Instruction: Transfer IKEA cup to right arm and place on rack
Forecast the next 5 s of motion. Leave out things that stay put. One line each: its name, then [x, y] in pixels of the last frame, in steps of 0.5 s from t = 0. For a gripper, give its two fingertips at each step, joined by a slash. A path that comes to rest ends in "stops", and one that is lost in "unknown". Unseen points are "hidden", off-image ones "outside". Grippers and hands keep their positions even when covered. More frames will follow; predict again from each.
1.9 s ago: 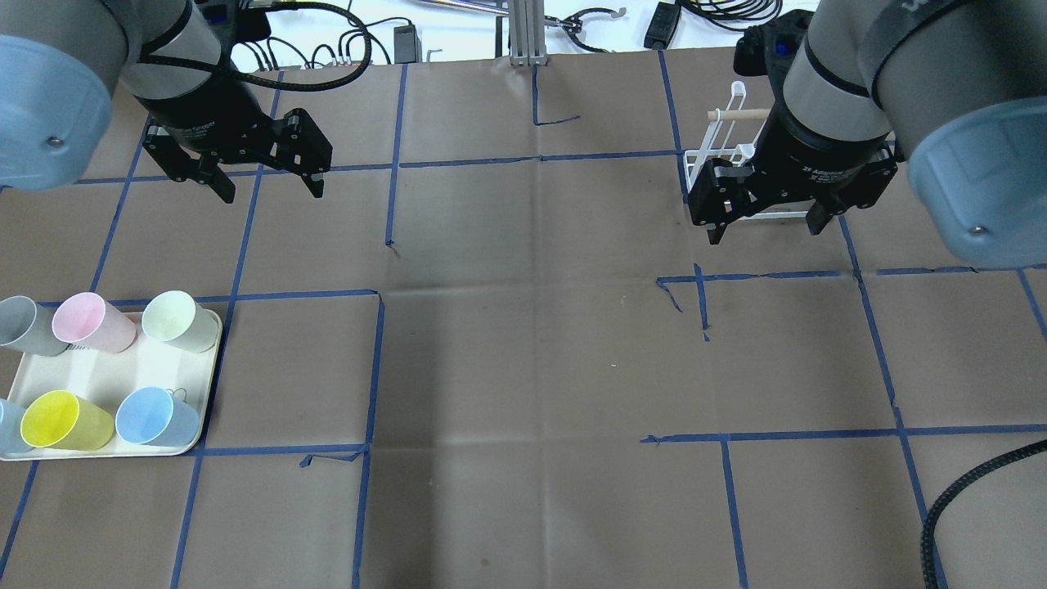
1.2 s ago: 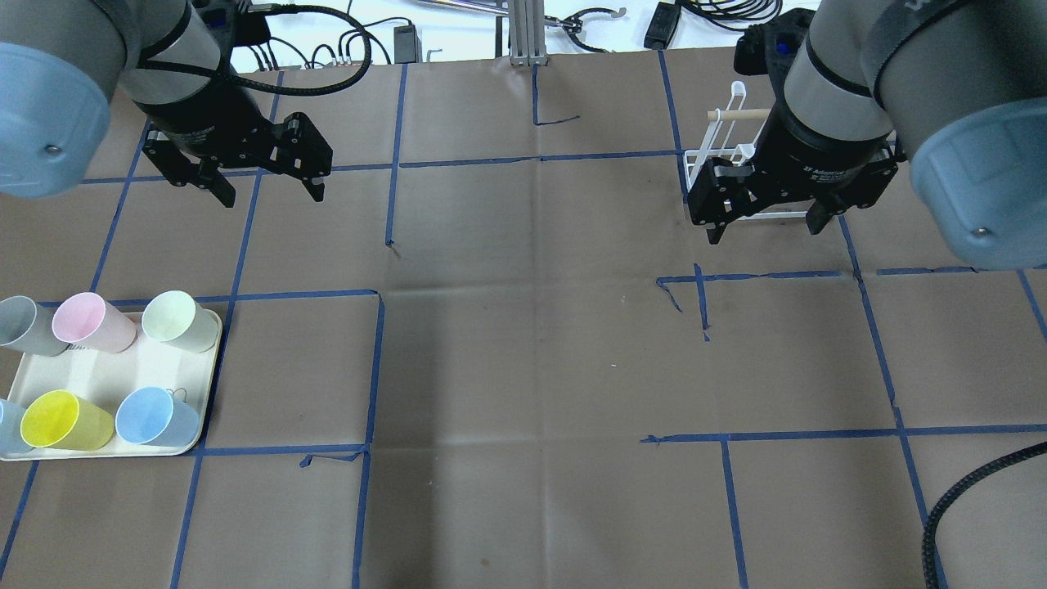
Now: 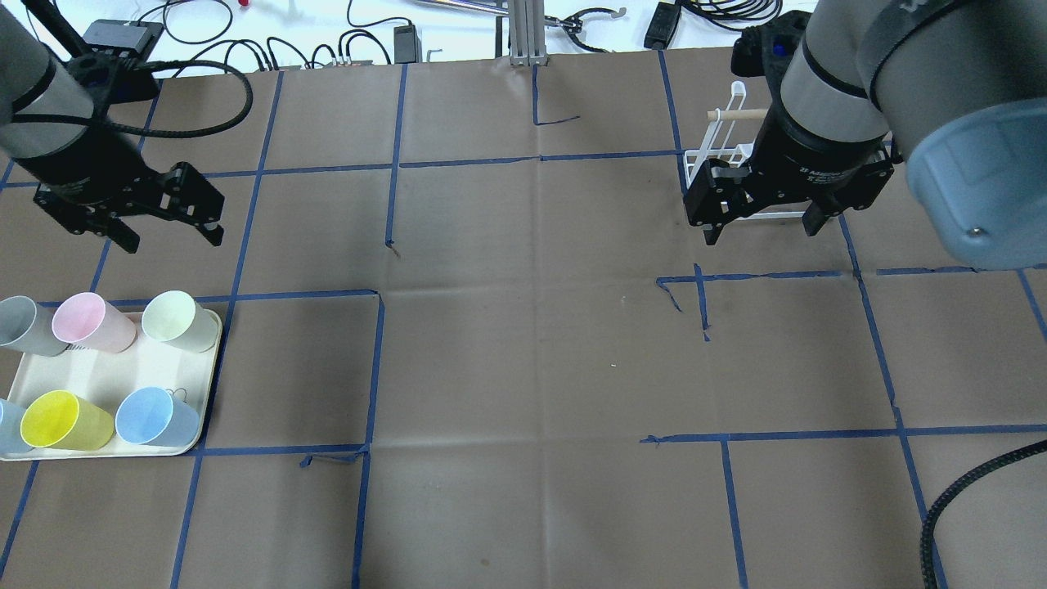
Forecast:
white plastic cup: [180, 321] [180, 321] [180, 321] [180, 321] [180, 321] [180, 321] [180, 328] [152, 281] [122, 228] [133, 165] [243, 103]
robot's left gripper: [142, 245]/[220, 238] [72, 280]/[145, 272] [105, 295]/[171, 289] [146, 314]/[206, 309] [164, 323]/[221, 318] [174, 329]/[224, 323] [194, 325]/[201, 324] [173, 303]/[175, 303] [108, 231]/[110, 231] [144, 151]/[146, 150] [257, 91]/[259, 90]
robot's right gripper: [711, 237]/[801, 230] [711, 238]/[801, 230] [710, 239]/[800, 232] [710, 239]/[799, 232] [710, 239]/[799, 232] [705, 238]/[795, 232] [697, 237]/[785, 232] [696, 237]/[784, 232] [696, 236]/[784, 231] [673, 214]/[759, 213] [606, 178]/[682, 184]

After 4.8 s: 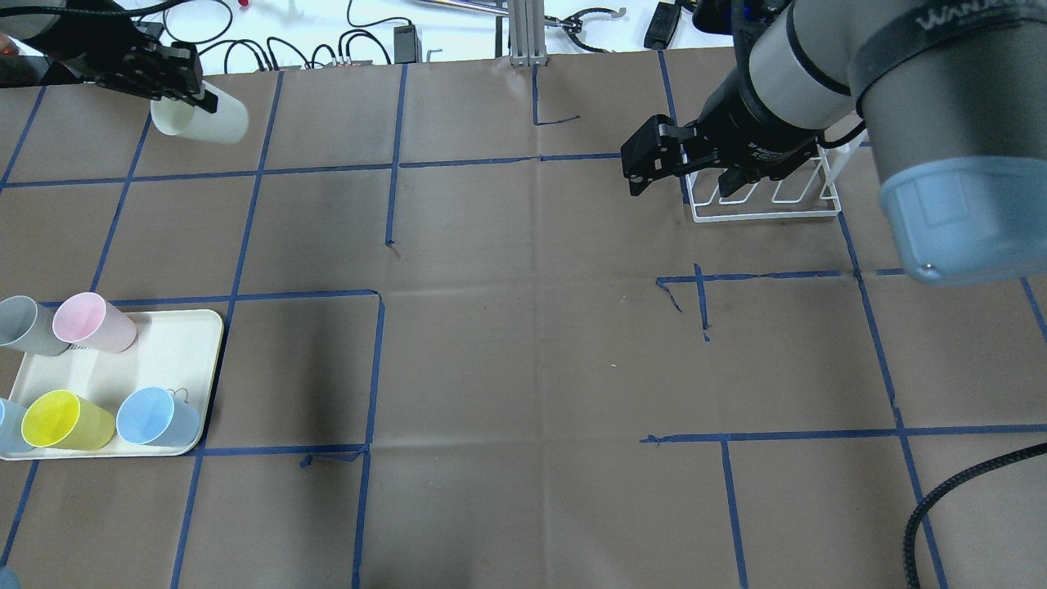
white plastic cup: [200, 115] [304, 86] [379, 85] [436, 93] [466, 110] [497, 119] [514, 124] stops
robot's left gripper: [212, 106]/[214, 106] [315, 83]/[317, 83] [383, 100]/[384, 101] [445, 109]/[446, 109] [472, 126]/[473, 127] [507, 134]/[508, 134] [522, 140]/[524, 140] stops
robot's right gripper: [635, 188]/[716, 190] [569, 167]/[639, 181] [528, 140]/[586, 173] [533, 113]/[579, 164] [560, 95]/[590, 161] [571, 79]/[587, 148] [588, 72]/[590, 141] [581, 98]/[585, 164] [561, 101]/[566, 167] [539, 98]/[547, 163] [534, 89]/[542, 154]

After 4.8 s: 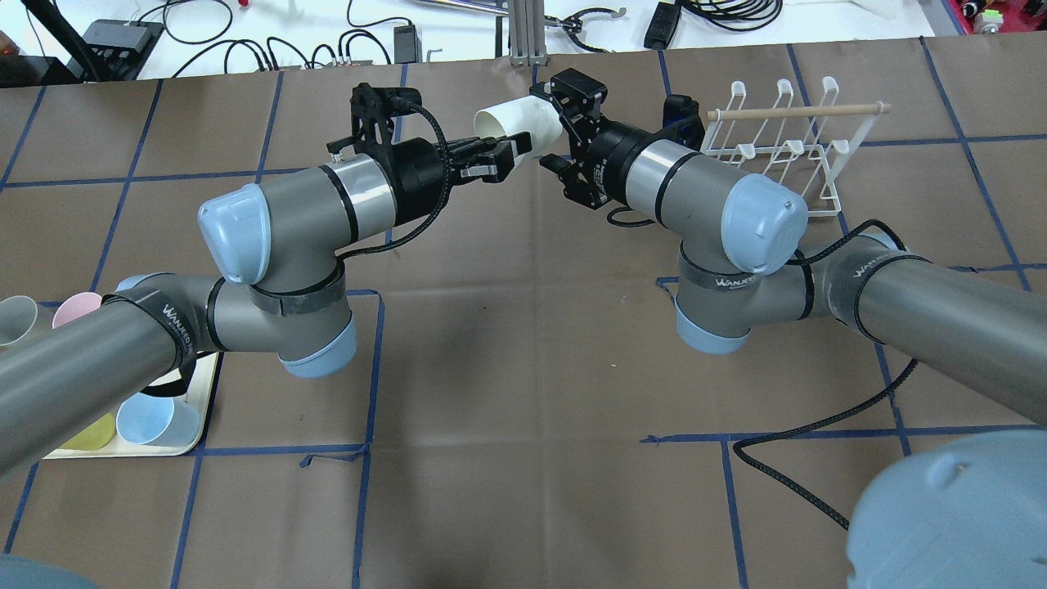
robot's left gripper: [527, 139]/[528, 139] [528, 139]/[529, 140] [528, 139]/[529, 139] [528, 138]/[529, 138] [528, 138]/[529, 138] [528, 137]/[529, 137] [527, 135]/[529, 135] [527, 135]/[529, 135] [528, 134]/[530, 134] [504, 132]/[540, 132] [462, 126]/[504, 123]
robot's right gripper: [537, 91]/[544, 156] [530, 91]/[538, 156] [521, 92]/[529, 157] [520, 90]/[529, 155] [519, 91]/[528, 154] [518, 92]/[526, 148] [518, 90]/[525, 142] stops

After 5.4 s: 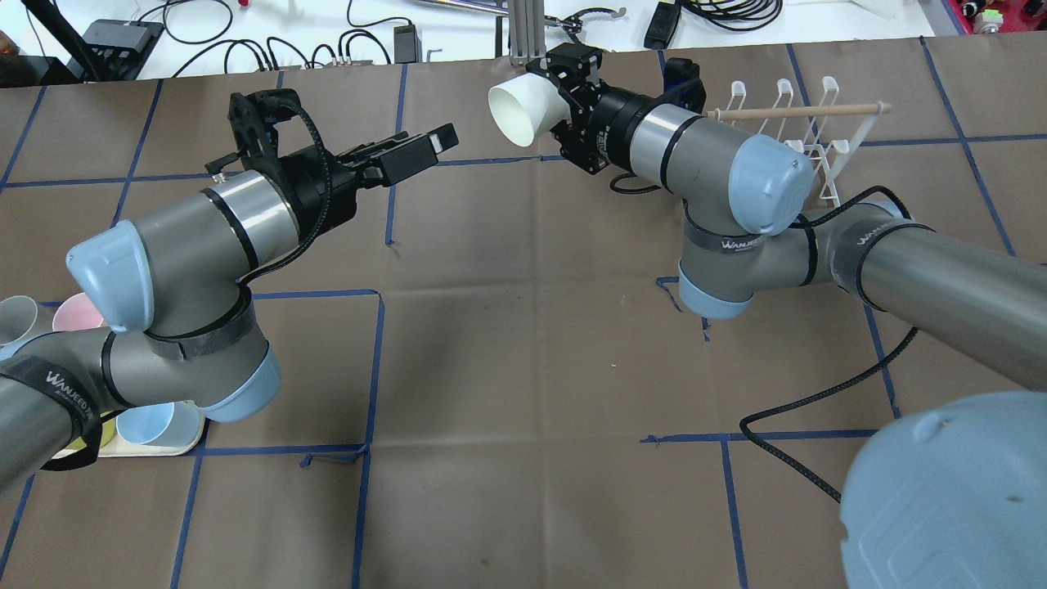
white plastic cup: [530, 106] [593, 81] [653, 56] [706, 34] [750, 23] [751, 31] [749, 40] [748, 49] [743, 61] [736, 83] [730, 111]
robot's left gripper: [414, 138]/[455, 132] [370, 139]/[412, 119] [329, 139]/[385, 107] [285, 146]/[357, 124] [268, 169]/[345, 156] [259, 213]/[338, 201] [224, 225]/[306, 218] [129, 286]/[207, 282] [90, 360]/[164, 355] [88, 380]/[161, 377] [123, 395]/[190, 392]
robot's right gripper: [533, 67]/[540, 115] [577, 40]/[602, 72] [640, 27]/[682, 32] [693, 10]/[741, 6] outside [748, 7]/[796, 1] [738, 20]/[785, 14] [725, 35]/[770, 29] [720, 48]/[764, 43] [714, 54]/[769, 48] [715, 42]/[777, 35]

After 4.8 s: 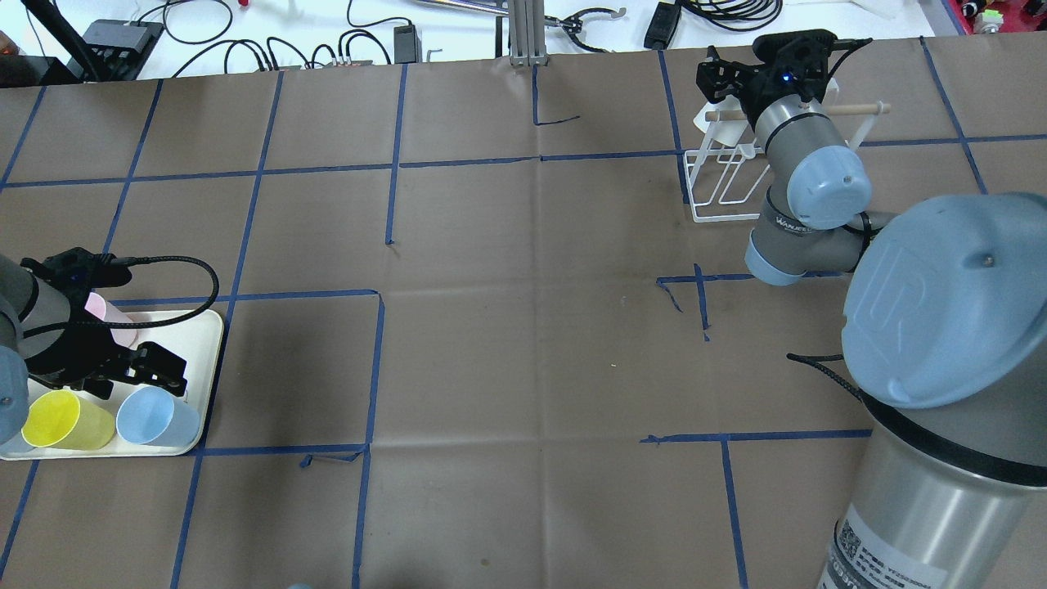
light blue plastic cup: [157, 417] [157, 417] [157, 417] [154, 419] [139, 416] [133, 317] [129, 211] [154, 128] [243, 93] [332, 57] [395, 49]
robot's left gripper: [110, 390]/[180, 387] [138, 399]/[202, 395] [153, 417]/[215, 413] [148, 425]/[197, 423] [163, 415]/[165, 415] [106, 339]/[108, 339] [90, 217]/[92, 217] [171, 109]/[172, 109] [264, 68]/[265, 68] [337, 73]/[338, 74] [400, 68]/[401, 68]
robot's right gripper: [713, 51]/[774, 44] [714, 24]/[779, 16] outside outside [622, 5]/[678, 30] [594, 13]/[634, 54] [576, 31]/[600, 87] [573, 44]/[585, 110] stops

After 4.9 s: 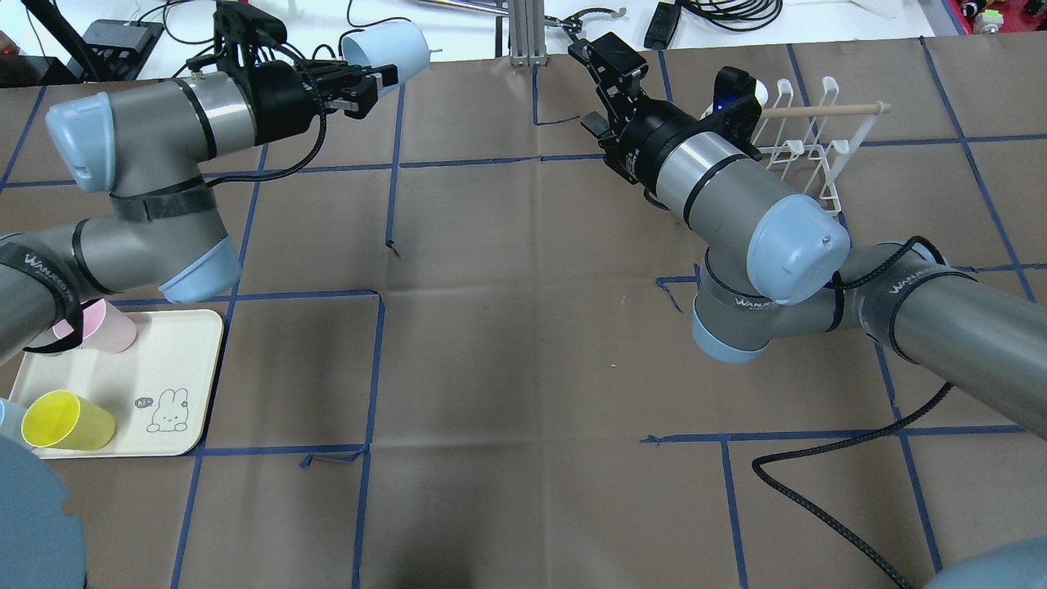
light blue plastic cup: [386, 49] [457, 52] [515, 70] [523, 77] [521, 86] [518, 86] stops
robot's left gripper: [394, 70]/[395, 71] [464, 67]/[465, 68] [524, 89]/[526, 90] [532, 100]/[533, 101] [530, 109]/[531, 110] [529, 106]/[530, 106] stops
robot's right gripper: [577, 48]/[587, 115] [579, 48]/[588, 114] [579, 48]/[586, 116] [577, 57]/[578, 126] [566, 53]/[567, 121] [546, 52]/[550, 119] [533, 49]/[536, 116] [527, 45]/[530, 112] [524, 44]/[528, 109] [523, 44]/[526, 102] [520, 45]/[523, 99]

